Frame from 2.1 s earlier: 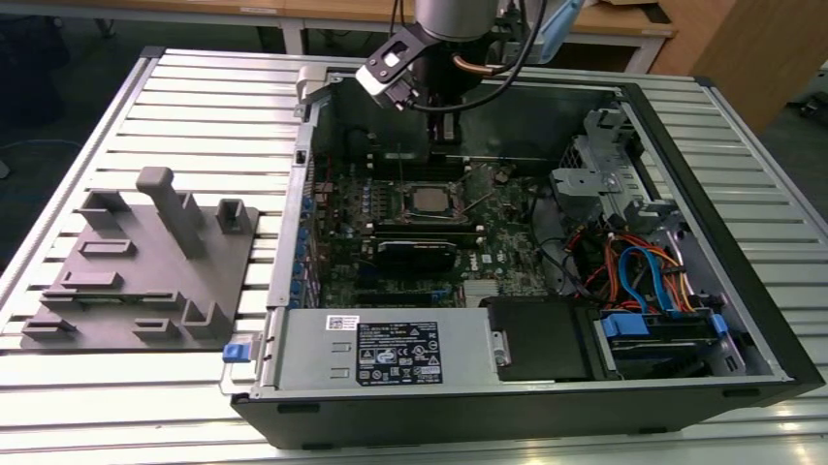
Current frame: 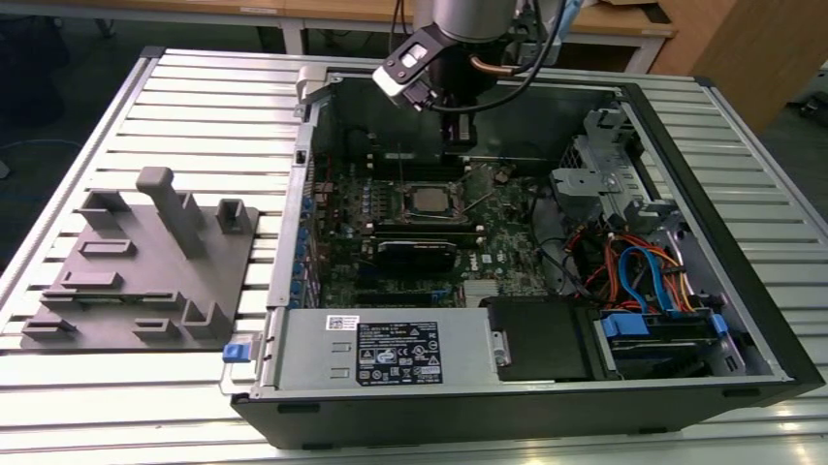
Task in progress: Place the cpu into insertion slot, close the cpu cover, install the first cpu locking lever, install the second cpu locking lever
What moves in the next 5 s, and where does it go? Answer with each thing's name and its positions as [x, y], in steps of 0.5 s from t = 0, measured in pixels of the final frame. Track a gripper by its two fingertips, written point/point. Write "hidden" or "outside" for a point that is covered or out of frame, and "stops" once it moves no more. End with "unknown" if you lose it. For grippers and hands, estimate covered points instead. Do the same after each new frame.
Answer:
gripper: [446, 172]/[446, 172] [446, 173]/[446, 173] [446, 173]/[446, 173] [446, 173]/[446, 173] [446, 173]/[446, 173] [454, 173]/[454, 173] [461, 174]/[461, 174] stops

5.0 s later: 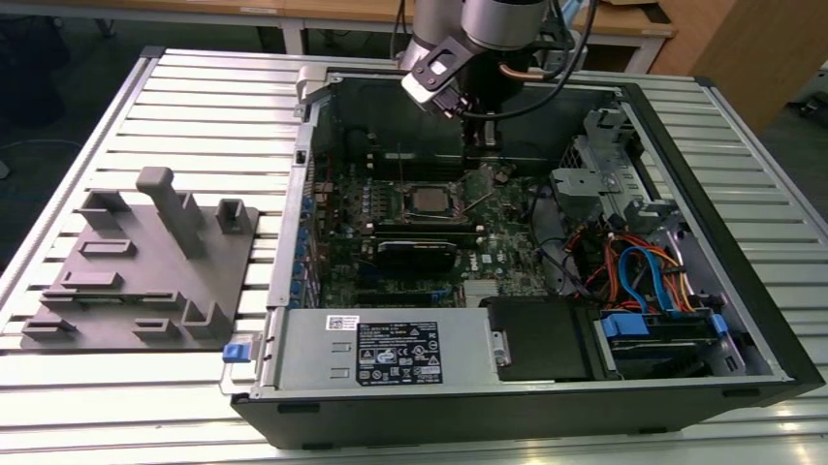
gripper: [466, 176]/[466, 176] [468, 176]/[468, 176] [470, 176]/[470, 176] [472, 176]/[472, 176] [473, 176]/[473, 176] [474, 176]/[474, 176] [474, 176]/[474, 176] [476, 176]/[476, 176] [479, 177]/[479, 177] [488, 179]/[488, 179] [495, 181]/[495, 181]

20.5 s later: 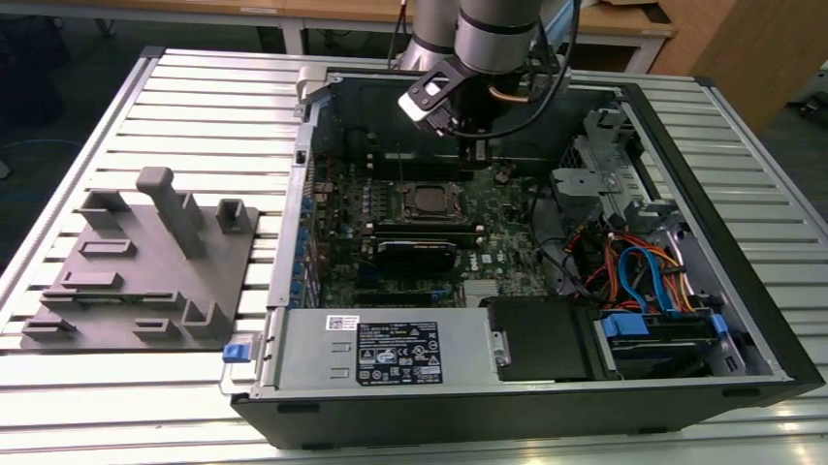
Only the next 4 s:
gripper: [461, 186]/[461, 186] [458, 186]/[458, 186] [458, 186]/[458, 186] [457, 186]/[457, 186] [451, 186]/[451, 186] [448, 187]/[448, 187] [445, 187]/[445, 187] [440, 187]/[440, 187] [437, 188]/[437, 188]

